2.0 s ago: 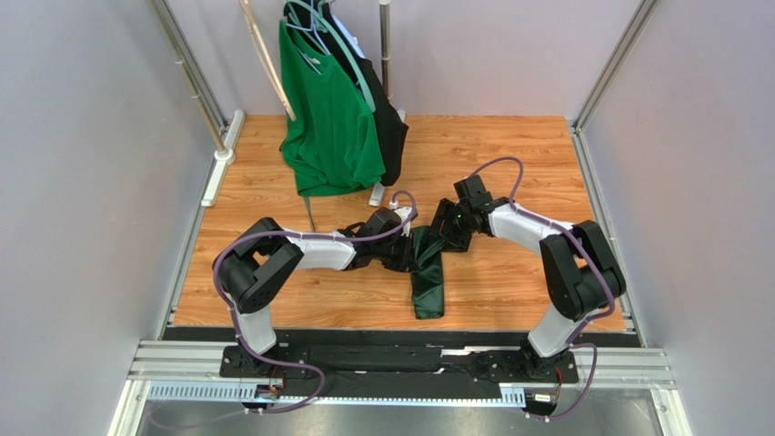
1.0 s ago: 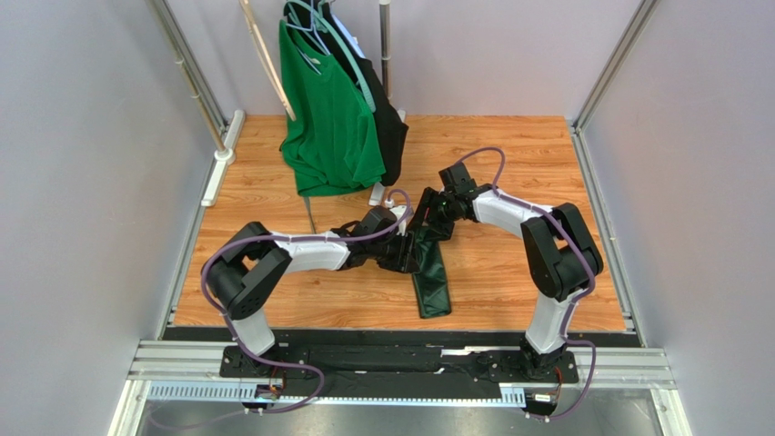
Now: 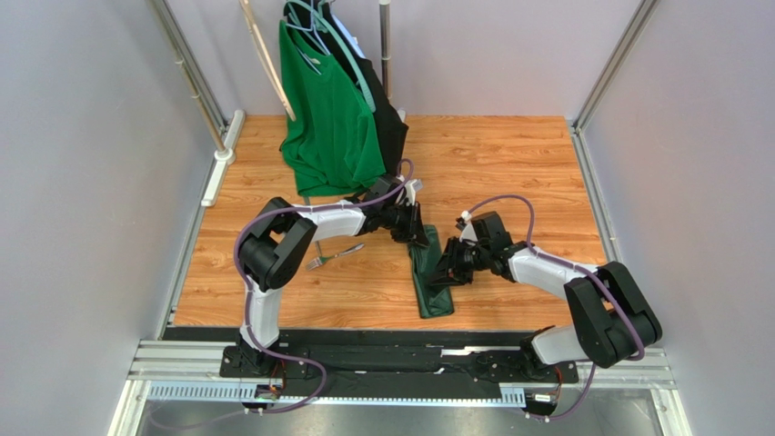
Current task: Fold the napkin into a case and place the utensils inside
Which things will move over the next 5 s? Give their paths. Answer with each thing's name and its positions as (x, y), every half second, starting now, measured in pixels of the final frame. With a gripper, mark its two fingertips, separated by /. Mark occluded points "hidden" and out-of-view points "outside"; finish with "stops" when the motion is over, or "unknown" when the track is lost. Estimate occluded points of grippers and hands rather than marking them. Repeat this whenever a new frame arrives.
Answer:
robot's left gripper: (428, 244)/(428, 244) (424, 243)/(424, 243) (423, 242)/(423, 242) (410, 219)/(429, 220) (404, 226)/(420, 227) (408, 231)/(415, 231) (406, 232)/(417, 232) (404, 234)/(417, 234) (406, 235)/(415, 235) (405, 234)/(417, 234) (410, 234)/(410, 234)
robot's right gripper: (427, 280)/(429, 281) (429, 297)/(430, 297) (423, 311)/(424, 312) (425, 275)/(436, 275) (420, 246)/(436, 243) (417, 248)/(429, 243) (412, 245)/(423, 239) (412, 247)/(420, 243) (414, 249)/(414, 249) stops

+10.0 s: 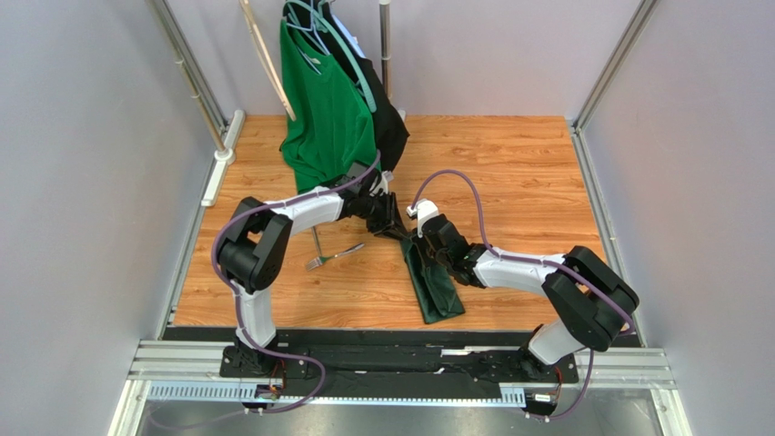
robot's left gripper: (403, 238)/(408, 236) (405, 234)/(426, 226) (417, 234)/(420, 233) (416, 231)/(416, 231) (415, 231)/(415, 231) (414, 232)/(414, 232) (413, 232)/(413, 232) (401, 233)/(406, 231) (402, 250)/(406, 250) (407, 238)/(412, 238) (413, 238)/(421, 240)

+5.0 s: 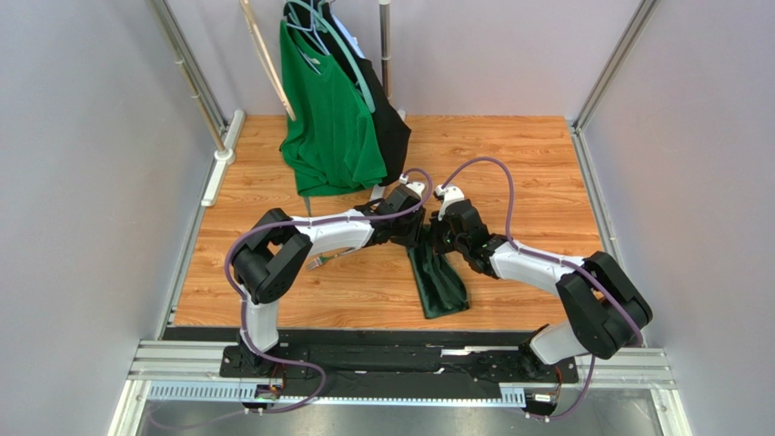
dark green napkin: (437, 272) (437, 272) (437, 273) (439, 274) (440, 276) (431, 275) (425, 275) (421, 273) (420, 268) (417, 267) (412, 267)
robot's left gripper: (411, 238)/(419, 240) (411, 239)/(414, 240) (412, 237)/(412, 237) (415, 234)/(415, 234) (415, 233)/(415, 233) (414, 237)/(414, 237) (413, 235)/(413, 235) (409, 241)/(409, 241) (399, 239)/(406, 240) (380, 240)/(385, 239) (387, 240)/(387, 240)
robot's right gripper: (428, 238)/(428, 238) (428, 240)/(428, 240) (428, 243)/(428, 243) (427, 248)/(427, 248) (426, 256)/(426, 256) (416, 245)/(416, 245) (411, 246)/(411, 246) (411, 238)/(411, 238) (406, 238)/(406, 238) (404, 238)/(404, 238) (397, 239)/(397, 239)

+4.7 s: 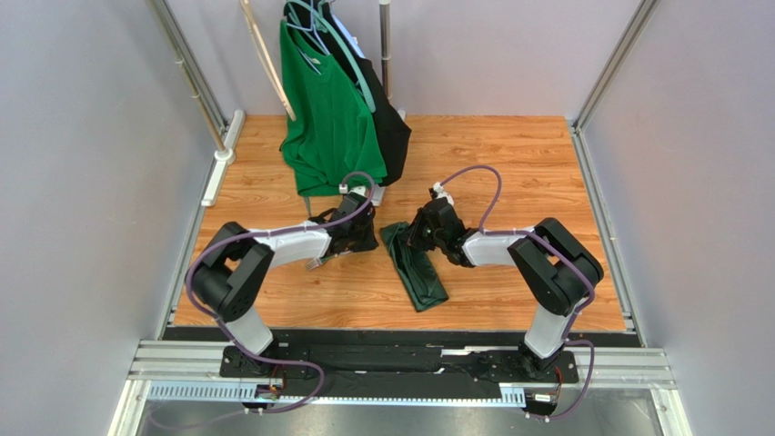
dark green napkin: (414, 267) (410, 267) (406, 267) (403, 268) (389, 271) (390, 273) (390, 273) (393, 272) (397, 270) (401, 267) (403, 266)
robot's left gripper: (377, 245)/(377, 245) (388, 240)/(388, 240) (388, 238)/(388, 238) (389, 238)/(389, 238) (389, 236)/(389, 236) (378, 240)/(397, 239) (379, 254)/(400, 258) (392, 256)/(392, 256) (397, 254)/(397, 254) (386, 263)/(406, 266) (390, 283)/(394, 284)
robot's right gripper: (401, 238)/(401, 238) (393, 240)/(393, 240) (389, 239)/(399, 239) (384, 246)/(399, 245) (383, 245)/(388, 246) (399, 236)/(408, 238) (411, 240)/(411, 240) (406, 249)/(406, 249) (398, 240)/(398, 240) stops

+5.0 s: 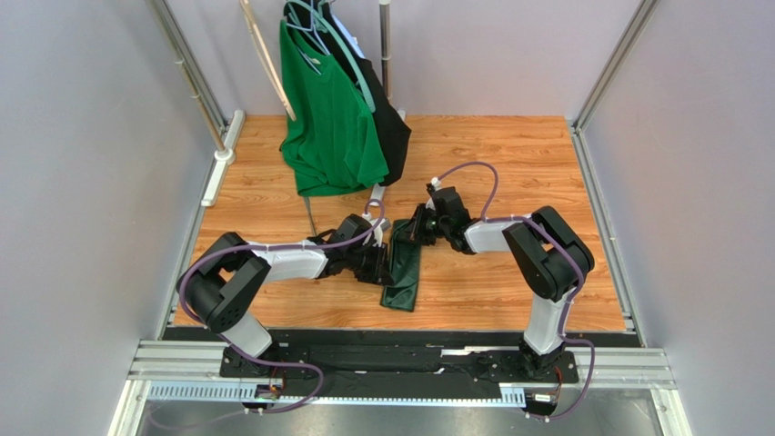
robot's left gripper: (390, 284)/(393, 285) (394, 288)/(394, 288) (395, 287)/(395, 287) (395, 286)/(406, 283) (389, 257)/(406, 256) (402, 247)/(402, 247) (394, 250)/(408, 249) (390, 231)/(394, 231) (392, 233)/(402, 234) stops
robot's right gripper: (399, 236)/(399, 236) (415, 237)/(423, 238) (411, 292)/(411, 292) (401, 294)/(401, 294) (406, 293)/(406, 293) (414, 293)/(414, 293) (418, 257)/(421, 257) (407, 246)/(407, 246) (405, 240)/(405, 240) stops

